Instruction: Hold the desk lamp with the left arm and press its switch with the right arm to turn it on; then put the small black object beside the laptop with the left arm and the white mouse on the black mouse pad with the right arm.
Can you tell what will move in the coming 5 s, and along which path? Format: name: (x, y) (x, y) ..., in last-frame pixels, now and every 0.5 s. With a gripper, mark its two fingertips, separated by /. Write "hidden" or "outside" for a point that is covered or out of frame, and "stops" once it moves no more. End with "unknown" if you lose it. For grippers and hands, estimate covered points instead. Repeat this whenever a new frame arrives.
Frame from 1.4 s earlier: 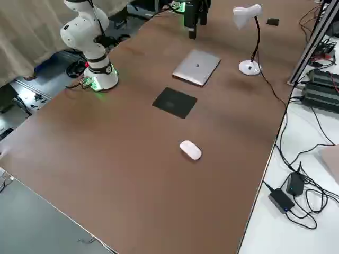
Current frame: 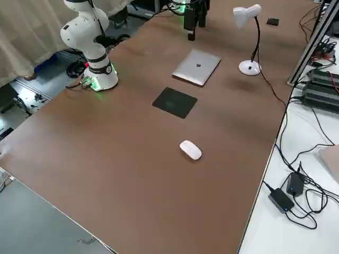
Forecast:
robot's left gripper: outside (267, 6)/(274, 4) (260, 26)/(271, 26) (252, 42)/(264, 44) (253, 49)/(265, 51) (253, 55)/(265, 56) (253, 57)/(264, 58) (251, 59)/(261, 60) (251, 60)/(260, 61) stops
robot's right gripper: (192, 39)/(201, 27) (196, 47)/(205, 30) (213, 69)/(221, 51) (234, 61)/(237, 53) (236, 62)/(236, 62) (242, 62)/(242, 61) (247, 63)/(247, 63) (249, 64)/(249, 64) stops

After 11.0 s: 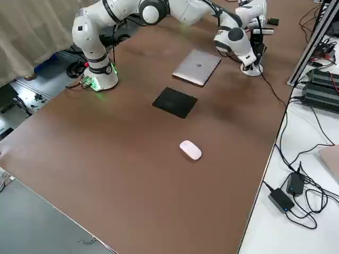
robot's left gripper: (254, 61)/(257, 61) (254, 61)/(257, 61) (254, 61)/(257, 61) (251, 60)/(261, 60) (251, 53)/(264, 54) (254, 39)/(265, 41) (264, 17)/(273, 20) (268, 8)/(274, 7) outside (274, 1)/outside (272, 15)/(274, 10)
robot's right gripper: (251, 67)/(251, 67) (251, 67)/(251, 67) (249, 68)/(249, 68) (250, 69)/(250, 68) (240, 89)/(241, 88) (222, 106)/(229, 95) (217, 126)/(227, 113) (198, 148)/(211, 136) (191, 152)/(203, 141) (185, 154)/(198, 143) (185, 153)/(197, 142)

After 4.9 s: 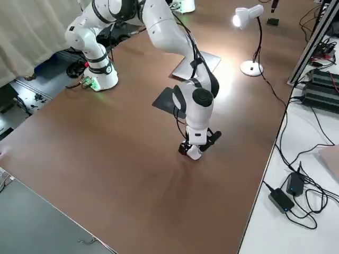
white computer mouse: (191, 150) (191, 150) (192, 145) (196, 119) (200, 93) (188, 92) (178, 95) (177, 96) stops
small black box: (273, 22) (273, 22) (273, 22) (273, 22) (273, 22) (276, 20) (271, 20) (254, 24) (236, 27) hidden hidden
robot's left gripper: (272, 12)/(275, 7) (271, 18)/(273, 13) (272, 21)/(273, 16) (273, 22)/(274, 17) (271, 24)/(273, 19) (272, 24)/(273, 19) (277, 18)/(278, 14) (257, 22)/(258, 17) (236, 30)/(236, 25) (219, 34)/(219, 29) (209, 39)/(211, 34)
robot's right gripper: (185, 153)/(197, 142) (186, 153)/(197, 144) (187, 154)/(194, 146) (192, 144)/(199, 136) (200, 99)/(204, 93) (185, 92)/(188, 85) (176, 100)/(180, 93) (174, 103)/(178, 96) (173, 105)/(178, 95) (174, 105)/(179, 94) (190, 94)/(196, 82)

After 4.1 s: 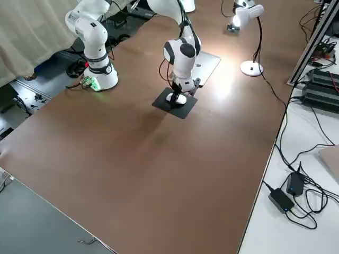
small black box: (233, 28) hidden hidden hidden (213, 44) stops
robot's left gripper: (232, 32)/(232, 27) (214, 35)/(215, 31) (210, 40)/(212, 36) (212, 45)/(215, 40) (212, 46)/(215, 40) (221, 39)/(224, 33) (237, 21)/(241, 15) outside outside outside outside
robot's right gripper: (173, 105)/(178, 95) (175, 104)/(181, 93) (196, 92)/(201, 79) (209, 85)/(215, 73) (219, 84)/(224, 73) (211, 75)/(219, 61) (188, 44)/(199, 32) (180, 36)/(192, 24) (186, 26)/(197, 14) stops

